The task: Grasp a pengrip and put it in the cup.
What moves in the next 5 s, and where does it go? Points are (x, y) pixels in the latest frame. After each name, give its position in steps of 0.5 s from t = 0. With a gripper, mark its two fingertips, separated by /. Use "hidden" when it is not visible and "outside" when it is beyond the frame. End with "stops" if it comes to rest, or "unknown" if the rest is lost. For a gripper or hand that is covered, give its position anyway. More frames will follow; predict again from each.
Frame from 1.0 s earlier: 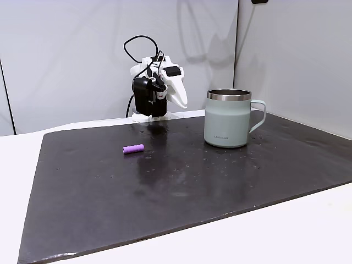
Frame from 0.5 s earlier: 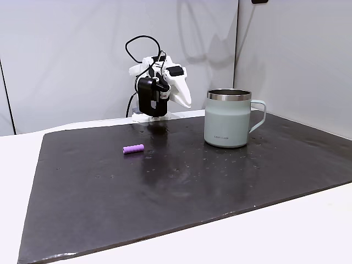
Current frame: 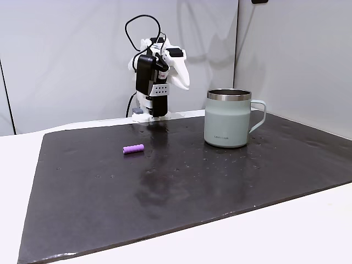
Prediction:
purple pen grip: (134, 149) (134, 149) (134, 149) (134, 149) (134, 149) (134, 149) (144, 115) (155, 80) (161, 59) hidden hidden
white robot gripper: (188, 89)/(189, 85) (171, 61)/(172, 57) (154, 83)/(157, 82) (137, 105)/(142, 106) (127, 127)/(133, 130) (128, 150)/(133, 155) (139, 115)/(142, 118) (149, 81)/(152, 81) (165, 62)/(171, 59) (189, 66)/(204, 59) (213, 70)/(238, 58)

